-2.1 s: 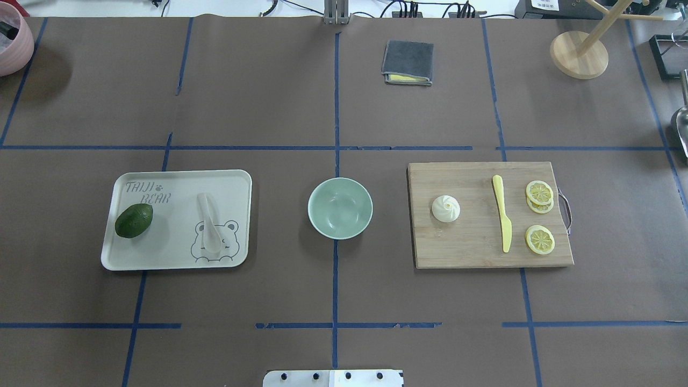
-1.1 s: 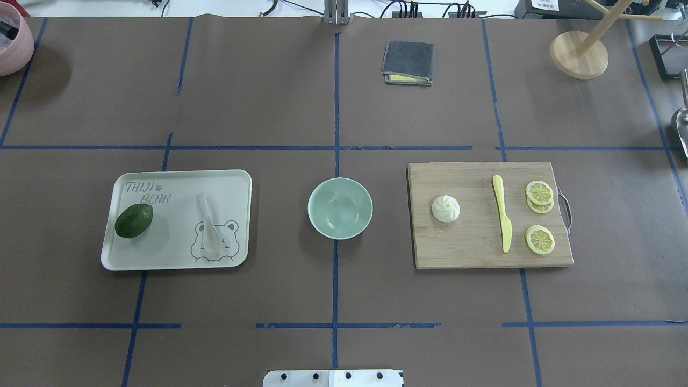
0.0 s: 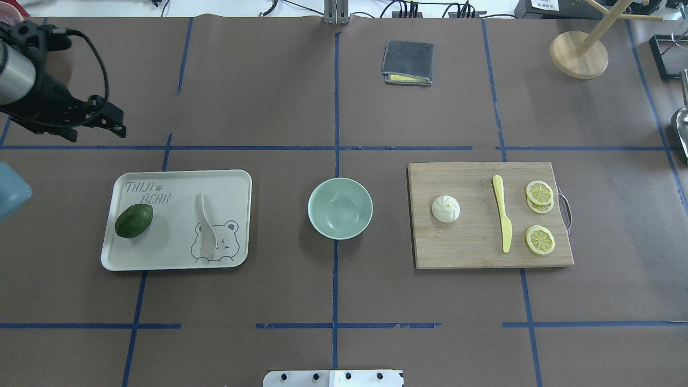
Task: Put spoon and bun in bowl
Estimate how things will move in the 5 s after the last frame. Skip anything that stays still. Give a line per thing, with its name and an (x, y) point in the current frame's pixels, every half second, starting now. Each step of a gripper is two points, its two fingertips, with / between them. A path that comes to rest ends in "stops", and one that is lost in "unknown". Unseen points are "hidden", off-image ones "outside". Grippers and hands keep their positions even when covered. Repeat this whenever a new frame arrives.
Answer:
white ceramic spoon: (208, 226) (208, 225) (208, 225) (208, 224) (207, 224) (210, 219) (245, 209) (280, 200) (314, 190) (335, 196) (338, 198)
robot's left gripper: (105, 152)/(150, 147) (168, 200)/(209, 191) (183, 215)/(219, 208) (190, 218)/(218, 212) (200, 216)/(210, 214) (203, 210)/(210, 209) (218, 176)/(226, 174) (265, 158)/(271, 154) (306, 176)/(312, 172) (325, 182)/(331, 178) (321, 183)/(338, 172)
robot's right gripper: outside outside outside outside outside outside (626, 107)/(668, 111) (556, 121)/(597, 126) (504, 143)/(545, 149) (476, 164)/(516, 169) (457, 180)/(498, 184)

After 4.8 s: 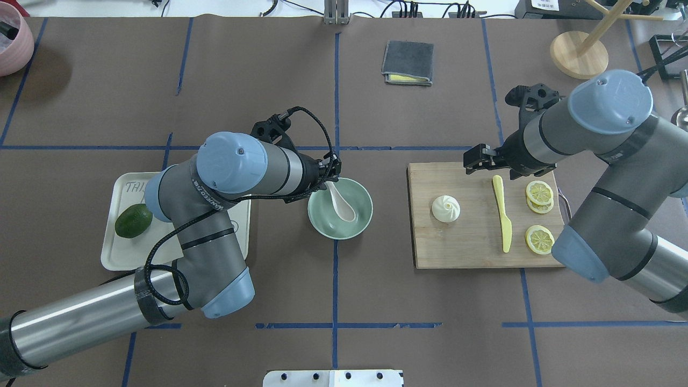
white steamed bun: (445, 209) (445, 209) (445, 208) (443, 208) (425, 191) (380, 181) (352, 186) (347, 195) (349, 202) stops
robot's left gripper: (325, 184)/(334, 177) (305, 174)/(337, 151) (262, 154)/(299, 130) (208, 127)/(247, 104) (130, 108)/(172, 93) (30, 90)/(77, 86) outside/(9, 88) outside outside outside outside
robot's right gripper: (464, 173)/(505, 178) (441, 193)/(481, 195) (434, 207)/(470, 208) (440, 210)/(452, 210) (424, 194)/(431, 194) (381, 178)/(386, 178) (348, 184)/(352, 184) (332, 189)/(352, 189) (323, 188)/(367, 188) (368, 164)/(414, 164) (472, 117)/(518, 113)

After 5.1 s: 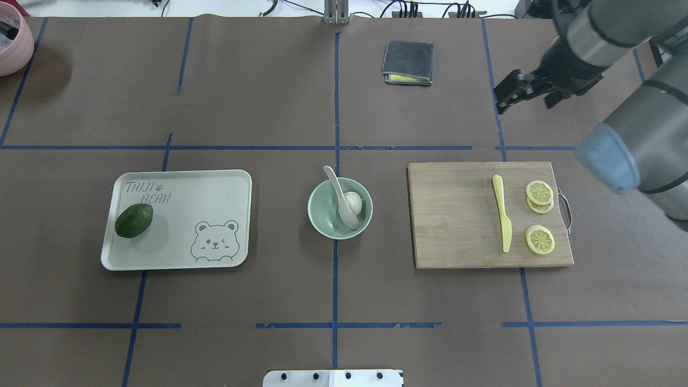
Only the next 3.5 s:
robot's right gripper: (497, 110)/(542, 105) (626, 96)/(667, 87) outside outside outside stops

